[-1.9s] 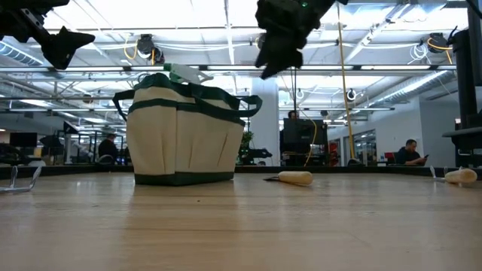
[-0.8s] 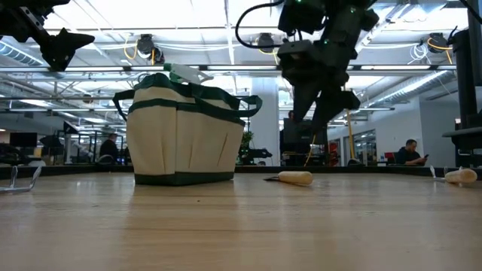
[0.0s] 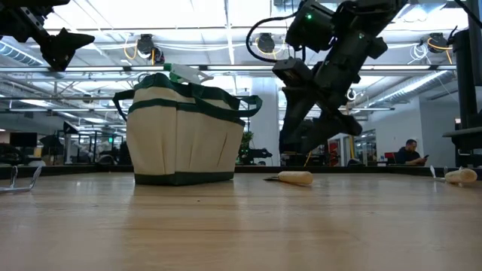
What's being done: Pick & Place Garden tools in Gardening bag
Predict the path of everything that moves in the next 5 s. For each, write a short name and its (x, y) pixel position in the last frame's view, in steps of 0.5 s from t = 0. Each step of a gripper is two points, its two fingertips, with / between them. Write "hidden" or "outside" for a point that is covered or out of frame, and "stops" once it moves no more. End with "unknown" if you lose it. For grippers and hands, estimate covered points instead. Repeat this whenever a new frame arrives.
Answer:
wooden-handled garden trowel: (290, 178) (290, 178) (290, 178) (290, 178) (290, 178) (290, 178) (278, 178) (273, 178) (273, 178) (275, 178) (291, 178)
robot's right gripper: (282, 138)/(300, 153) (278, 139)/(295, 152) (300, 145)/(299, 153) (317, 155)/(297, 151) (308, 153)/(284, 143) (301, 166)/(277, 154) (298, 186)/(274, 171) (289, 182)/(271, 171) (277, 175)/(261, 163) (288, 205)/(272, 196) (300, 205)/(296, 202)

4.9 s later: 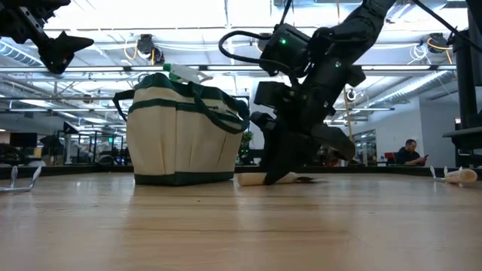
wooden-handled garden trowel: (276, 178) (347, 178) (383, 142) (316, 3) hidden hidden hidden (166, 32) (164, 55) (163, 69) (162, 77)
robot's left gripper: (94, 43)/(70, 5) (95, 39)/outside (94, 40)/outside (94, 40)/outside (95, 40)/outside (95, 39)/outside (96, 32)/outside stops
robot's right gripper: (295, 206)/(290, 203) (341, 184)/(336, 182) (350, 136)/(346, 138) outside outside outside outside outside (156, 29)/(158, 32) (159, 39)/(161, 42) (153, 53)/(157, 57)

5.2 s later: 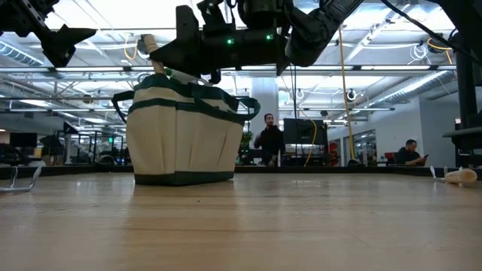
wooden-handled garden trowel: (161, 80) (157, 90) (153, 99) (149, 109) stops
robot's right gripper: (153, 54)/(157, 58) (151, 52)/(159, 59) (160, 13)/(170, 24) (202, 3)/(208, 9) (246, 29)/(246, 29) (294, 37)/(294, 37) (367, 56)/(367, 56) (458, 90)/(458, 90) outside (473, 114)/(464, 115) outside/(455, 138)

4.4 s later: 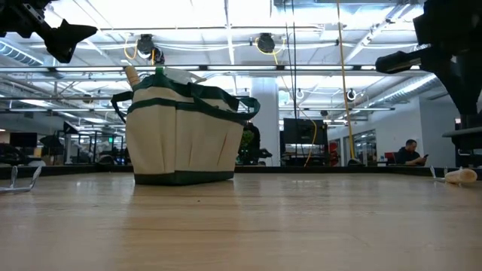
wooden-handled hand rake: (456, 176) (456, 176) (456, 176) (456, 176) (456, 176) (460, 176) (392, 154) (304, 101) (257, 39) (228, 2) hidden
robot's right gripper: (470, 114)/(467, 115) outside/(450, 129) (473, 159)/(435, 154) outside/(441, 172) (473, 191)/(438, 184) (459, 189)/(446, 186) (385, 160)/(377, 157) (284, 85)/(283, 82) outside outside outside

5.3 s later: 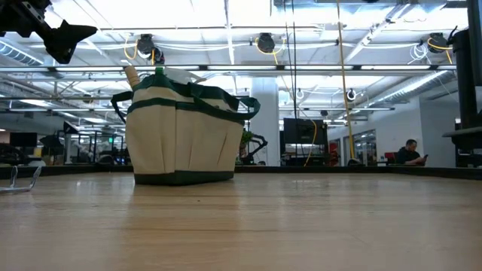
wooden-handled hand rake: hidden hidden (174, 41) (174, 61) (173, 81) (173, 99) hidden hidden hidden hidden hidden
robot's right gripper: outside outside outside/(179, 1) (177, 19)/(181, 23) (163, 54)/(166, 57) (166, 72)/(171, 75) (164, 71)/(174, 77) (158, 50)/(173, 62) (156, 15)/(170, 34) outside/(166, 6) outside

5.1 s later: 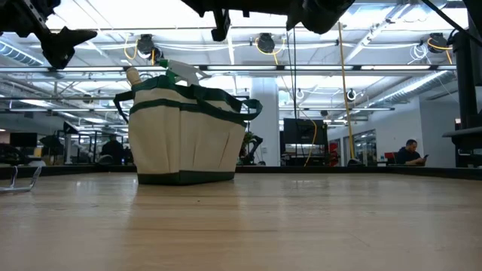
robot's left gripper: (97, 35)/outside (104, 45)/(95, 11) (122, 57)/(126, 34) (143, 46)/(154, 38) (169, 77)/(176, 73) (180, 112)/(187, 106) (189, 124)/(192, 118) (184, 144)/(183, 141) (185, 161)/(181, 162) (186, 171)/(181, 174) (189, 173)/(185, 174)
robot's right gripper: outside outside outside (303, 2)/(303, 2) (307, 5)/(307, 5) (307, 5)/(307, 5) (307, 8)/(307, 8) (308, 14)/(308, 14) stops

